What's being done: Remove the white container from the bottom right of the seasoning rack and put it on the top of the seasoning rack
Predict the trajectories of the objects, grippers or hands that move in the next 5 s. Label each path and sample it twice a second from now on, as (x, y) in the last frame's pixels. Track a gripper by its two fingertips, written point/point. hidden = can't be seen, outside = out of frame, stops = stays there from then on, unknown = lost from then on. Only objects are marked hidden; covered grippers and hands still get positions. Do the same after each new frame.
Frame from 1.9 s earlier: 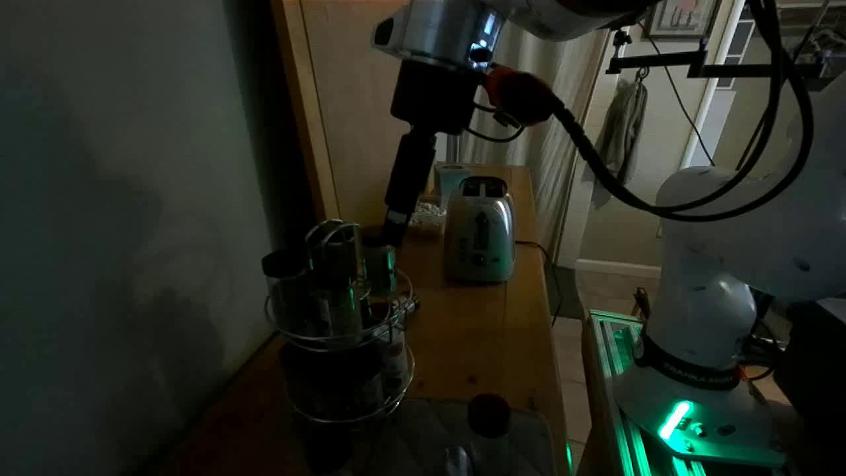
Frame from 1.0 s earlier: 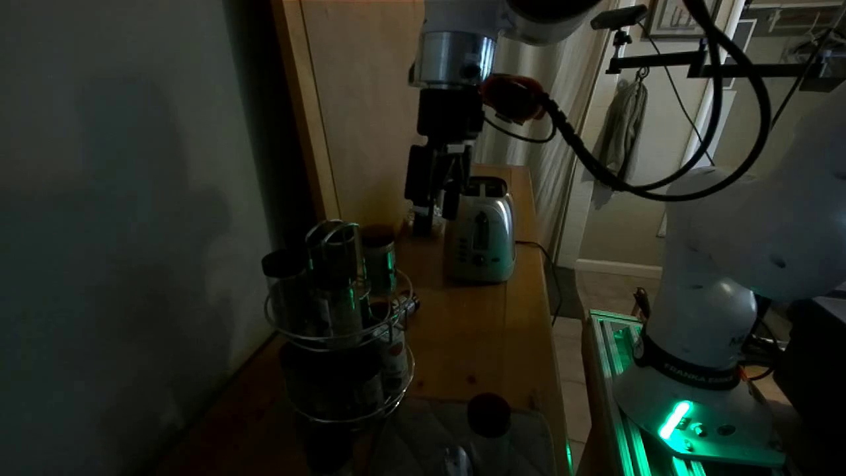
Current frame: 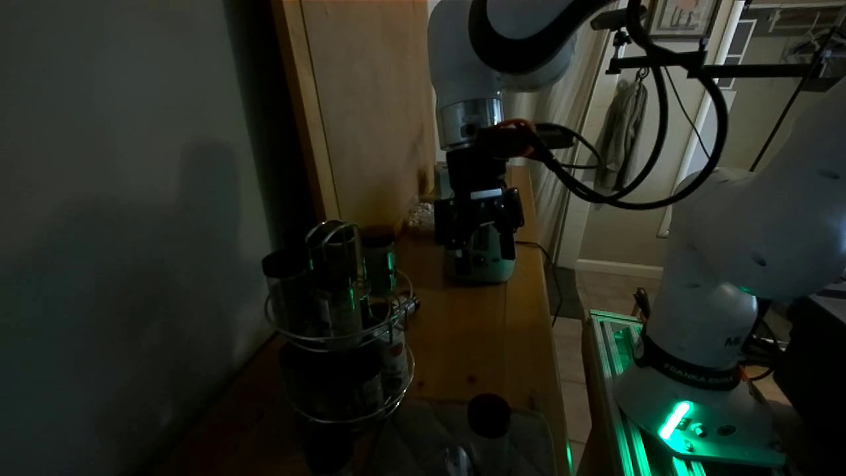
white seasoning container: (391, 352) (391, 352) (391, 352) (391, 352) (388, 348) (375, 333) (374, 332) (374, 332) (374, 332) (374, 332) hidden
gripper: (507, 258)/(466, 273) (517, 275)/(470, 289) (522, 309)/(463, 316) (480, 324)/(420, 315) (436, 327)/(387, 307) (422, 331)/(381, 309) (416, 335)/(384, 317) (416, 328)/(376, 304) (406, 334)/(379, 319) (402, 337)/(383, 326) (394, 325)/(376, 313)

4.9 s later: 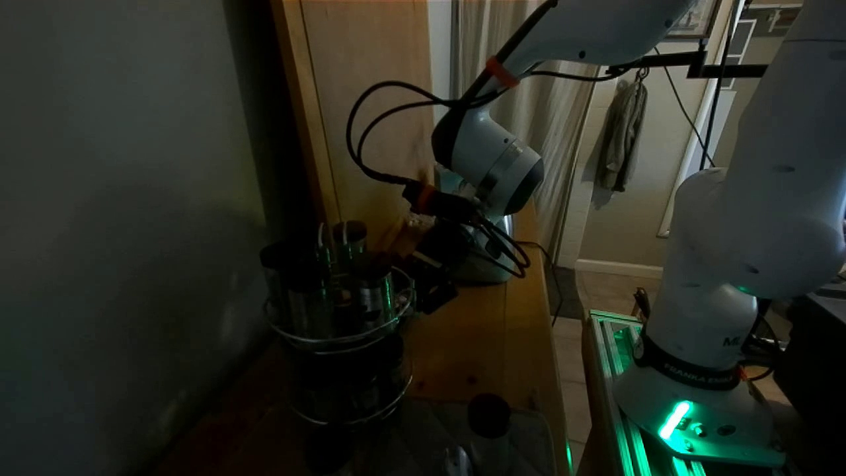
gripper: (395, 327)/(377, 315) (386, 317)/(370, 305) (380, 315)/(367, 303) (371, 309)/(359, 297) (363, 304)/(353, 291) (362, 303)/(352, 289) (361, 303)/(351, 290) (362, 302)/(352, 290) (362, 299)/(354, 289) stops

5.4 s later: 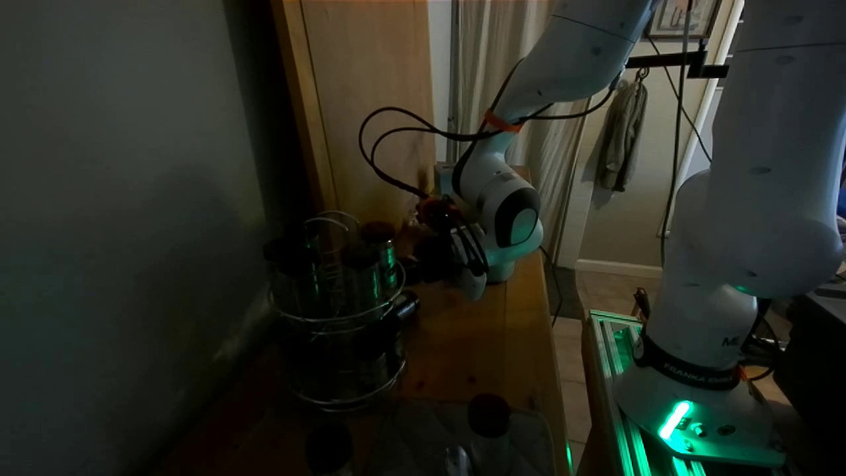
white seasoning container: hidden hidden hidden (348, 277) (349, 263) (355, 247) (361, 232) (362, 212) (360, 198) (362, 201) (357, 211)
gripper: (354, 291)/(351, 286) (353, 283)/(349, 279) (354, 282)/(351, 276) (354, 275)/(351, 268) (352, 257)/(348, 250) (360, 250)/(354, 241) (367, 236)/(358, 226) (373, 211)/(362, 201) (373, 193)/(359, 182) (378, 202)/(361, 193) (372, 210)/(355, 203)

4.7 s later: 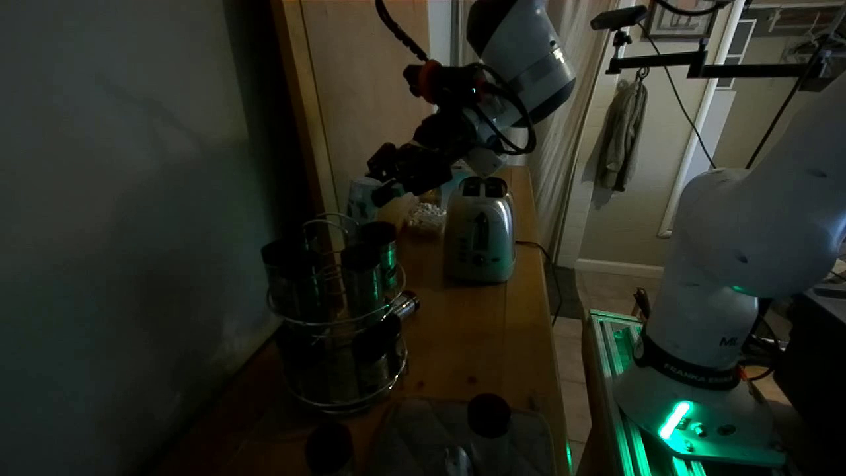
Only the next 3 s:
white seasoning container: (362, 205) (354, 214) (350, 223) (344, 233) (338, 243) stops
gripper: (378, 205)/(360, 197) (369, 214)/(352, 207) (363, 221)/(348, 214) (360, 229)/(344, 222) (368, 224)/(336, 212) (369, 201)/(331, 184) (386, 178)/(339, 150)

